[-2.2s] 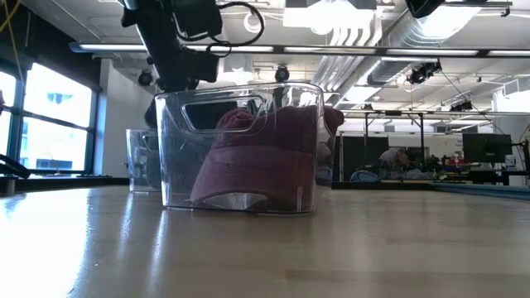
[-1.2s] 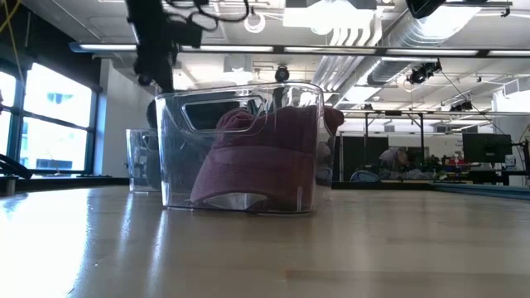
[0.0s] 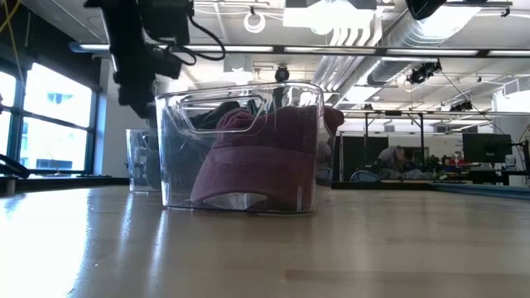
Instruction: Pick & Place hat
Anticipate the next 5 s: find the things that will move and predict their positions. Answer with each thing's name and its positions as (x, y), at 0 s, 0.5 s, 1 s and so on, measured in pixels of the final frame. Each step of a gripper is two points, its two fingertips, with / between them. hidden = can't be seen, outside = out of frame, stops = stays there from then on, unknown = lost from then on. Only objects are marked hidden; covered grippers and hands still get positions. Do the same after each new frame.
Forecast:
dark gray cap: (195, 148) (201, 152) (201, 153) (202, 154) (203, 156) (203, 156) (202, 157) (197, 158) (190, 157) stops
clear plastic bin: (182, 161) (195, 161) (194, 161) (194, 161) (195, 161) (195, 161) (195, 161) (192, 161) (188, 161) stops
robot's left gripper: (142, 113)/(142, 113) (171, 136)/(171, 136) (157, 112)/(157, 112) (175, 126)/(175, 126) (179, 134)/(179, 134) (170, 108)/(170, 108) (238, 66)/(238, 66) (223, 130)/(223, 130) (210, 137)/(210, 137) (198, 104)/(198, 104) (142, 147)/(142, 147)

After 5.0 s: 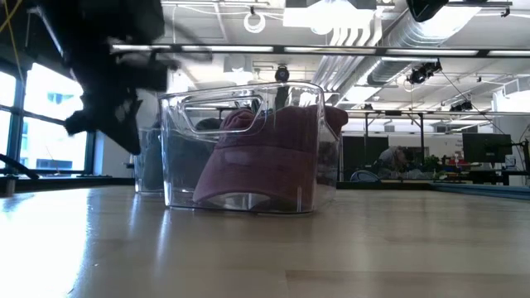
maroon cap: (267, 156) (267, 156) (269, 156) (293, 156) stops
clear plastic bin: (248, 148) (248, 148) (252, 148) (303, 146) stops
robot's left gripper: (142, 147)/(142, 147) (138, 156)/(138, 156) (114, 163)/(114, 163) (203, 136)/(203, 136) (170, 133)/(170, 133) (141, 87)/(141, 87) (120, 62)/(120, 62) (129, 54)/(129, 54) (143, 89)/(143, 89) (139, 94)/(139, 94) (138, 97)/(138, 97)
robot's right gripper: outside outside outside outside outside/(393, 15) outside (372, 2)/(372, 2) (396, 49)/(396, 49) (398, 68)/(398, 68) (388, 89)/(388, 89) (398, 97)/(398, 97)

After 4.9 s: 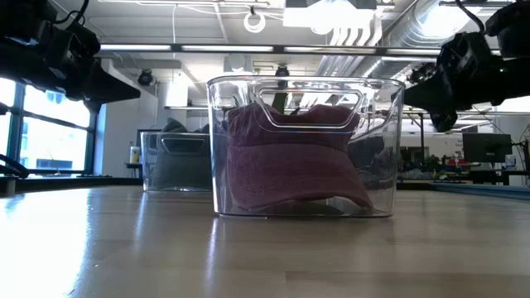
robot's left gripper: (138, 97)/(138, 97) (137, 98)/(137, 98) (134, 95)/(134, 95) (136, 75)/(136, 75) (137, 80)/(137, 80) stops
robot's right gripper: (394, 97)/(394, 97) (413, 102)/(412, 102) (421, 97)/(421, 97) (418, 95)/(418, 95) (426, 61)/(426, 61) (422, 67)/(422, 67) (416, 73)/(416, 73) (413, 76)/(413, 76) stops

